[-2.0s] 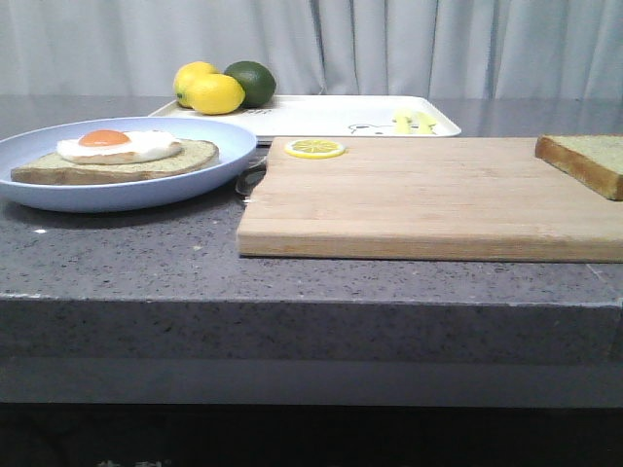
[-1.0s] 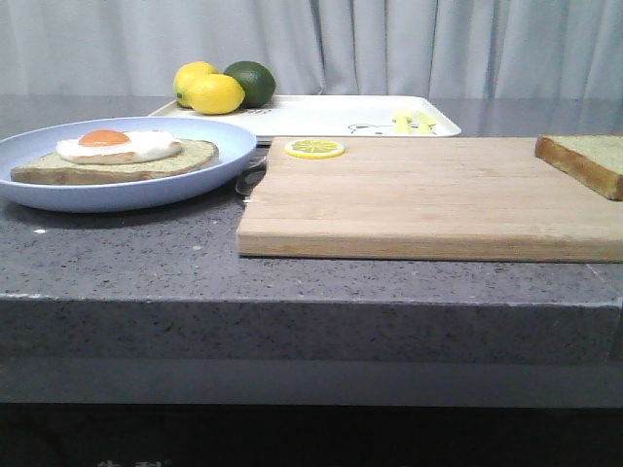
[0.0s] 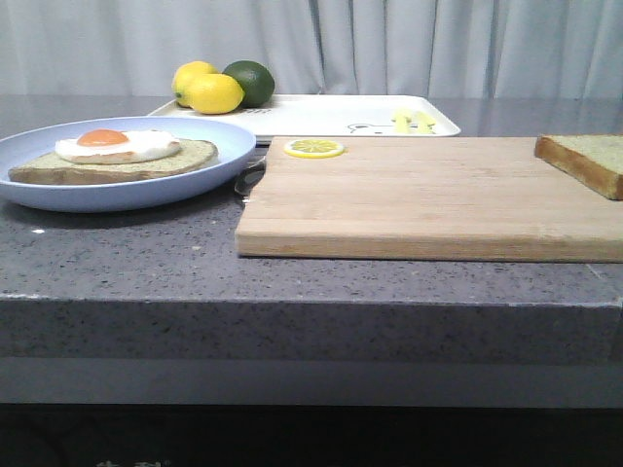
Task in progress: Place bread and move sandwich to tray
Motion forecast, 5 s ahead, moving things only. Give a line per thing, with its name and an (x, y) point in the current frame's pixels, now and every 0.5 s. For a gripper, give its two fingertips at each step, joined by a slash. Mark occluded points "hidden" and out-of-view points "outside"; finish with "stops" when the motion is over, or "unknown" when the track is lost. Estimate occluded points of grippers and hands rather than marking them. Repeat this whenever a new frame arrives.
plain bread slice: (593, 163) (593, 163) (593, 163) (593, 163) (593, 163) (593, 163) (589, 164) (470, 77) (137, 15) (110, 113) (102, 124)
right gripper: outside outside outside outside outside outside outside outside outside (174, 72)/(193, 90) (178, 74)/(202, 102)

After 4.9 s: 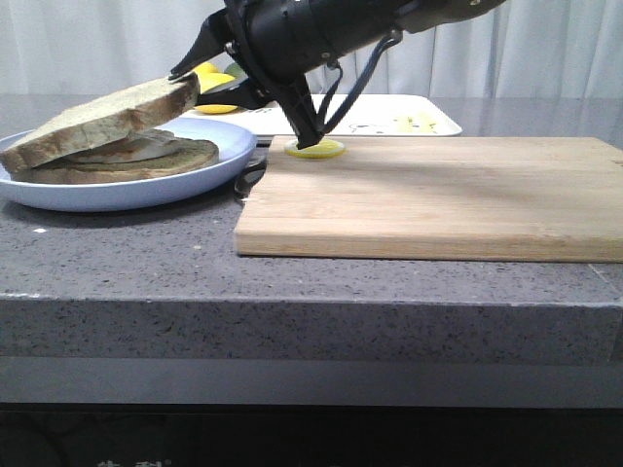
plain bread slice: (100, 124) (110, 127) (109, 127) (109, 127) (109, 127) (109, 127) (109, 127) (100, 127) (97, 125) (94, 71) (220, 51)
light blue plate: (117, 164) (117, 164) (117, 164) (117, 164) (117, 164) (117, 164) (117, 164) (106, 165) (102, 164) (105, 111) (225, 83)
toast with fried egg: (116, 160) (116, 160) (116, 160) (116, 160) (116, 160) (116, 160) (116, 160) (104, 160) (100, 158) (94, 106) (219, 82)
left gripper: outside outside outside outside outside outside (29, 144)/(13, 162) (12, 148)/(3, 168) (3, 142)/(0, 163) outside (172, 51)/(162, 62)
right gripper: (170, 75)/(194, 101) (210, 70)/(238, 104) outside outside outside outside outside outside outside outside outside

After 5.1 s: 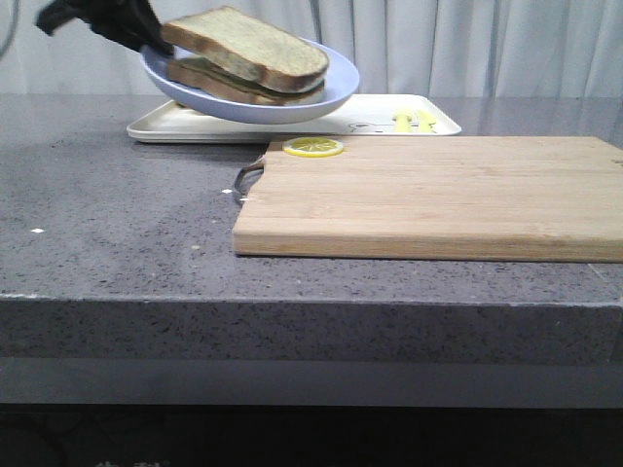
plain bread slice: (246, 50) (279, 70) (291, 71) (296, 72) (302, 85) stops
light blue plate: (250, 80) (286, 94) (299, 96) (302, 96) (306, 108) stops
toast with fried egg: (245, 80) (282, 97) (294, 97) (298, 99) (302, 105) stops
left gripper: (172, 51)/(162, 62) (218, 80)/(205, 88) (235, 79)/(221, 88) (241, 76)/(226, 84) (251, 92)/(235, 101) (233, 47)/(211, 57) (235, 33)/(221, 42) (237, 6)/(224, 13) outside outside outside

